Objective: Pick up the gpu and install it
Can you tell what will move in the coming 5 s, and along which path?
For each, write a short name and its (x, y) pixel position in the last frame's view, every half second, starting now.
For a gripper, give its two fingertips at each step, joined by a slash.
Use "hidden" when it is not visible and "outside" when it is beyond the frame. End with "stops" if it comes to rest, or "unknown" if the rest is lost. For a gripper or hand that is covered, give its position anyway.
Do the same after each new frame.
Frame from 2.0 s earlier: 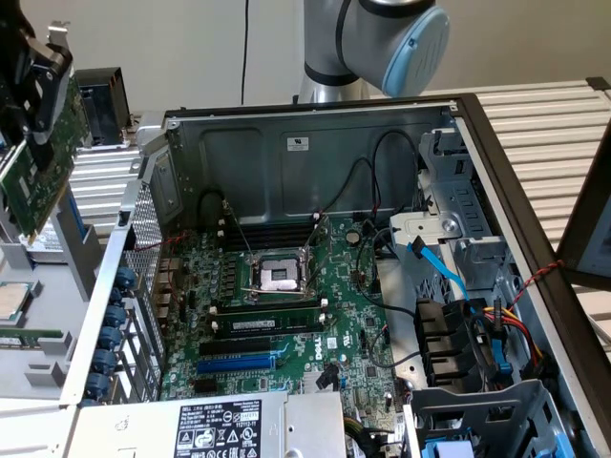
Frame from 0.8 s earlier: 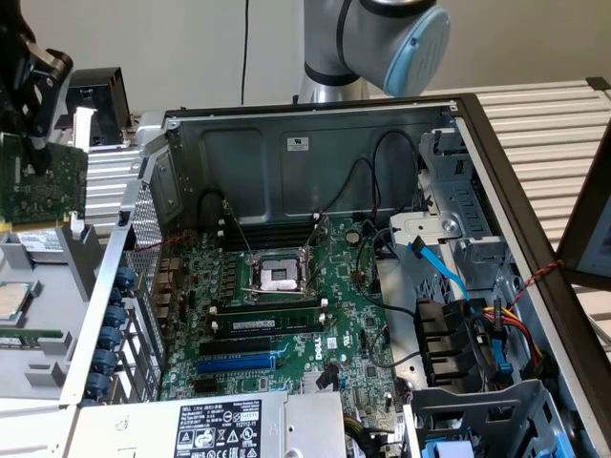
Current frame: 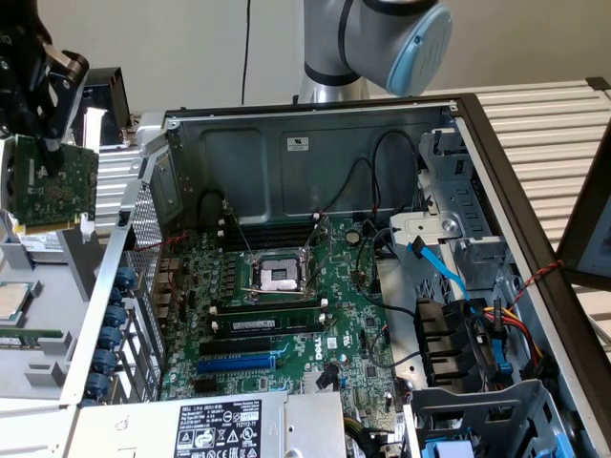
green graphics card: (50, 181) (51, 163) (52, 144) (53, 126) (63, 102) (73, 77) (82, 53) (92, 29) (105, 13) (117, 10) (130, 8)
black robot gripper: (53, 176)/(47, 168) (55, 157)/(47, 150) (56, 139)/(48, 133) (57, 120)/(49, 115) (67, 93)/(57, 90) (77, 66)/(66, 64) (87, 40)/(75, 39) (97, 13)/(83, 13) (111, 0)/(97, 1) (123, 0)/(108, 0) (135, 0)/(121, 0)

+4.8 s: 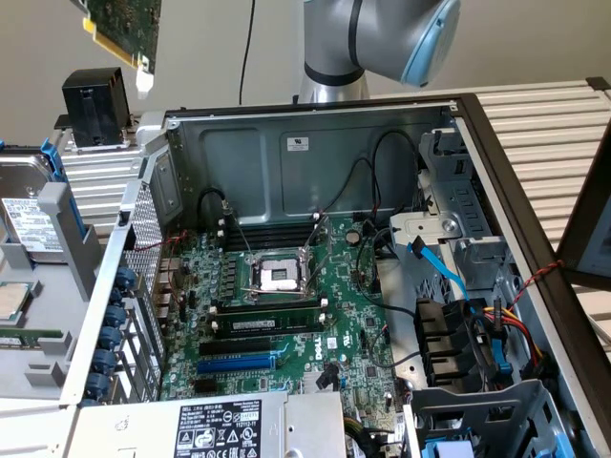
green graphics card: (123, 9) (139, 8) (153, 8) (163, 8) (173, 9) (184, 9) (194, 10) (213, 17) (233, 24) (253, 32) (266, 40)
black robot gripper: (129, 0)/(115, 0) (145, 0)/(130, 0) (159, 0)/(144, 0) (170, 0)/(154, 0) (181, 0)/(164, 0) (192, 0)/(175, 0) (202, 0)/(185, 0) (222, 7)/(205, 7) (241, 14)/(224, 14) (261, 21)/(243, 21) (273, 32)/(255, 32)

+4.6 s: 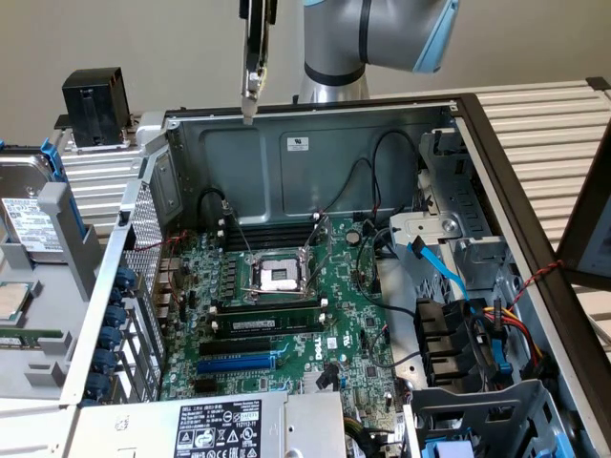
green graphics card: (257, 33) (268, 42) (279, 51) (288, 59) (292, 65) (296, 71) (297, 73) (297, 73) (295, 76) (294, 80) (292, 85)
black robot gripper: (264, 23)/(247, 23) (275, 34)/(258, 35) (285, 46)/(268, 47) (294, 57)/(277, 57) (297, 62)/(280, 63) (300, 68)/(283, 69) (301, 70)/(284, 71) (301, 70)/(284, 71) (300, 73)/(284, 75) (297, 77)/(281, 80) (294, 82)/(278, 85)

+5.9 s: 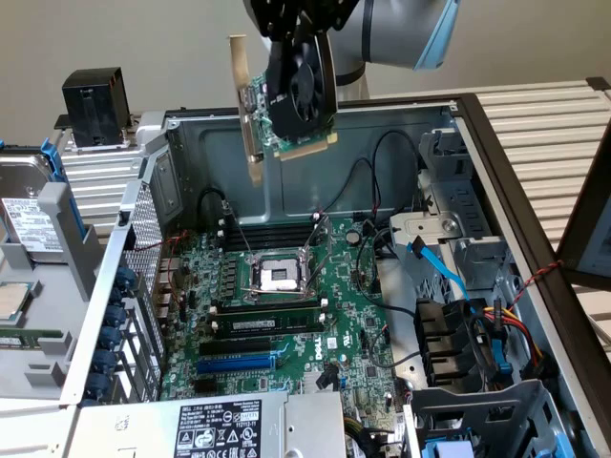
green graphics card: (289, 96) (286, 92) (283, 89) (280, 93) (277, 97) (274, 101) (271, 104) (266, 105) (257, 102) (248, 100) (238, 97)
black robot gripper: (289, 93)/(275, 97) (286, 86)/(272, 91) (282, 82)/(270, 87) (278, 86)/(267, 91) (275, 89)/(264, 94) (273, 91)/(262, 96) (270, 94)/(261, 99) (266, 95)/(258, 99) (258, 93)/(250, 97) (251, 91)/(243, 95) (243, 89)/(236, 93)

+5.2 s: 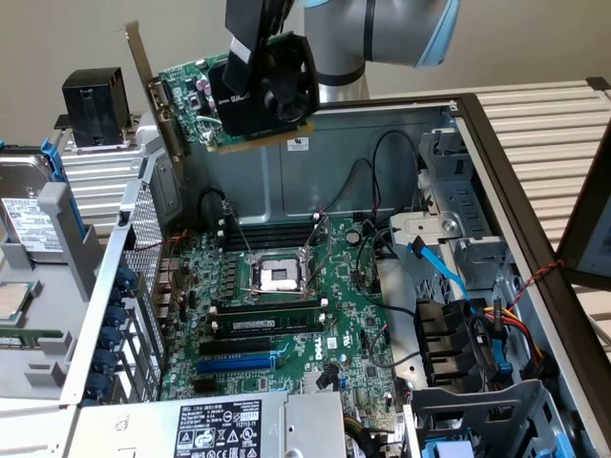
green graphics card: (235, 96) (234, 103) (243, 111) (248, 114) (250, 117) (248, 120) (247, 122) (246, 124) (245, 126) (243, 128) (240, 131)
black robot gripper: (240, 89)/(233, 92) (241, 94)/(235, 97) (248, 102)/(243, 105) (253, 106)/(249, 109) (256, 110)/(252, 113) (255, 112)/(252, 115) (255, 115)/(252, 118) (255, 118)/(252, 120) (254, 120)/(251, 123) (253, 122)/(250, 125) (251, 126)/(248, 129)

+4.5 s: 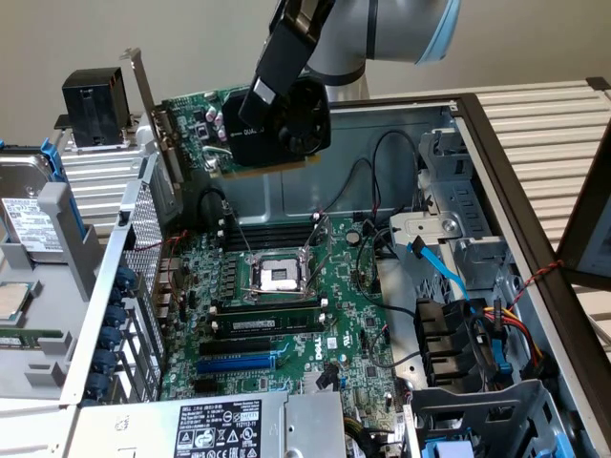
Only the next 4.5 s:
green graphics card: (243, 128) (240, 131) (236, 137) (232, 143) (231, 151) (230, 160) (228, 168) (227, 177) (229, 185) (231, 191)
black robot gripper: (253, 122)/(250, 125) (251, 126)/(248, 129) (248, 131)/(245, 134) (244, 137)/(241, 140) (244, 146)/(240, 149) (243, 155)/(239, 158) (242, 163)/(238, 167) (242, 172)/(238, 176) (243, 182)/(239, 186) (244, 188)/(241, 192)

